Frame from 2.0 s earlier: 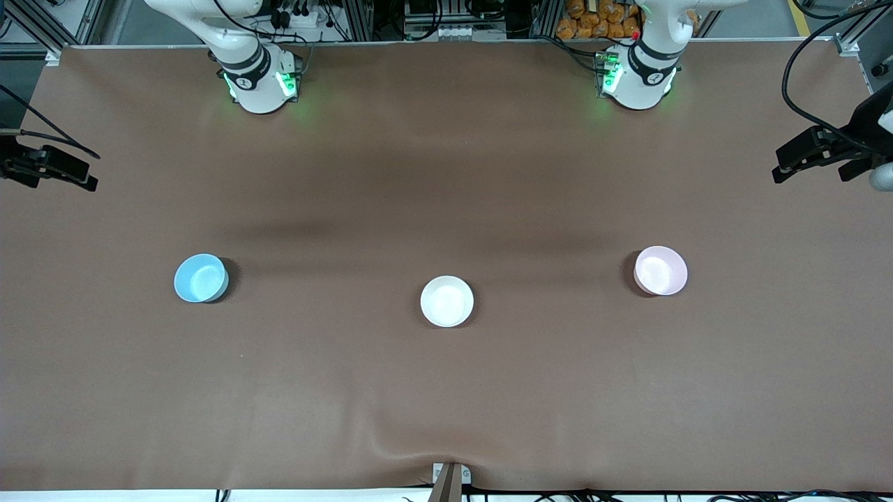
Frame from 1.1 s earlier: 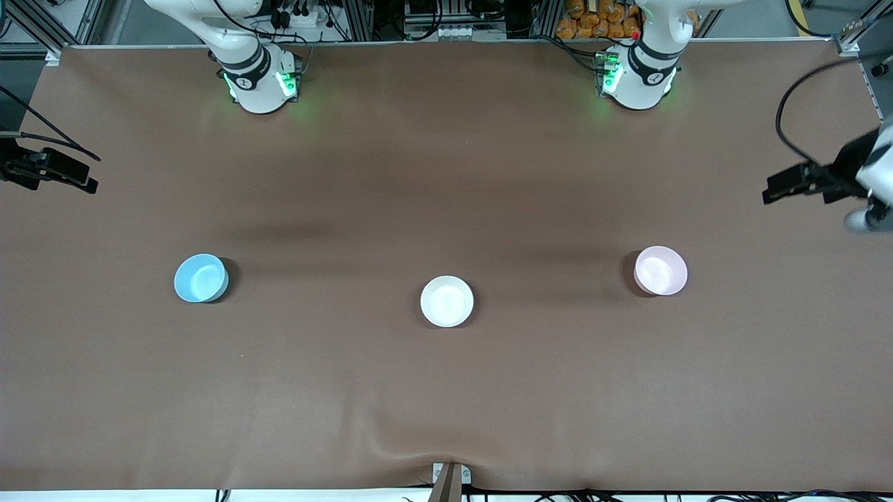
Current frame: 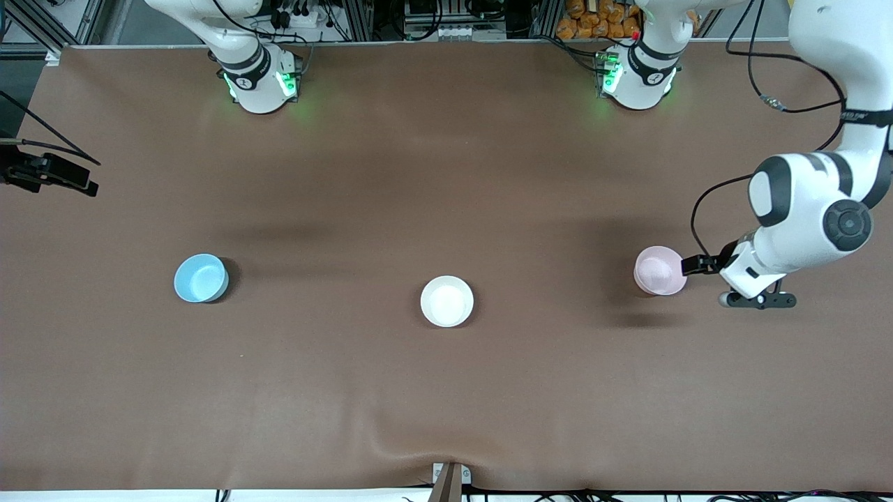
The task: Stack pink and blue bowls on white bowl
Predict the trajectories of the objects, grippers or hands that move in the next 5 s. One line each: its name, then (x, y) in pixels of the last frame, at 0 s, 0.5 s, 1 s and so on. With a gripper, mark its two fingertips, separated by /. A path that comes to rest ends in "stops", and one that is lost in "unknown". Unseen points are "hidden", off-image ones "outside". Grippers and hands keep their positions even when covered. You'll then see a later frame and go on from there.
pink bowl: (660, 271) (660, 271) (660, 271) (659, 274) (659, 278) (646, 279) (586, 284) (498, 290) (459, 295) (447, 296) (445, 300)
robot's left gripper: (685, 272)/(725, 273) (677, 277)/(709, 279) (675, 280)/(695, 282) (678, 280)/(690, 281) (683, 281)/(684, 281) (673, 281)/(674, 281) (625, 288)/(626, 288) (522, 289)/(523, 289) (479, 291)/(480, 291) (472, 291)/(473, 291) (469, 298)/(470, 298)
robot's right gripper: (42, 187)/(94, 191) (44, 188)/(96, 192) (43, 189)/(95, 193) (44, 189)/(96, 193) (46, 191)/(98, 194) (47, 191)/(98, 195) (48, 192)/(100, 195) (49, 192)/(100, 196) (50, 193)/(101, 196) (77, 227)/(124, 230) (103, 252)/(146, 252)

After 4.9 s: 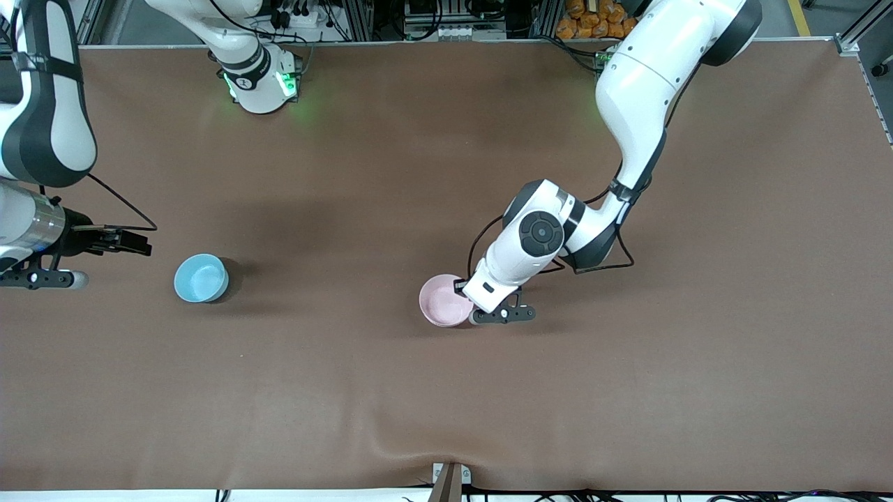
blue bowl: (201, 278) (201, 278) (201, 278) (201, 278) (201, 278) (206, 282) (237, 288) (311, 290) (391, 282) (434, 286) (438, 294)
robot's left gripper: (470, 296)/(471, 296) (470, 298)/(471, 298) (454, 297)/(478, 296) (477, 302)/(517, 299) (618, 283)/(666, 271) (709, 203)/(763, 195) (727, 208)/(777, 203) (729, 208)/(779, 203) (726, 206)/(776, 202) stops
robot's right gripper: (103, 250)/(147, 251) (119, 278)/(160, 275) (136, 290)/(173, 282) (155, 288)/(189, 281) (170, 285)/(186, 282) (178, 287)/(179, 287) (206, 294)/(207, 294) (289, 288)/(290, 288) (366, 274)/(367, 274) (412, 276)/(413, 277) (417, 284)/(418, 285)

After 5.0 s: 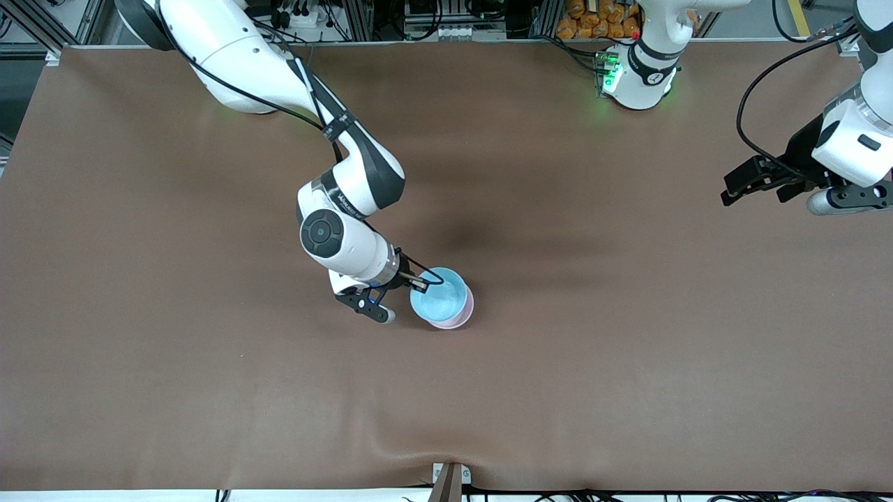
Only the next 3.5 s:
robot's left gripper: (725, 202)/(776, 198) (727, 201)/(778, 197) (740, 199)/(795, 195) (755, 189)/(814, 190) stops
robot's right gripper: (417, 285)/(418, 285) (423, 285)/(424, 285) (417, 283)/(430, 289) (365, 303)/(400, 314) (243, 298)/(284, 300) (125, 247)/(175, 243) (67, 191)/(122, 188) (53, 179)/(109, 178)

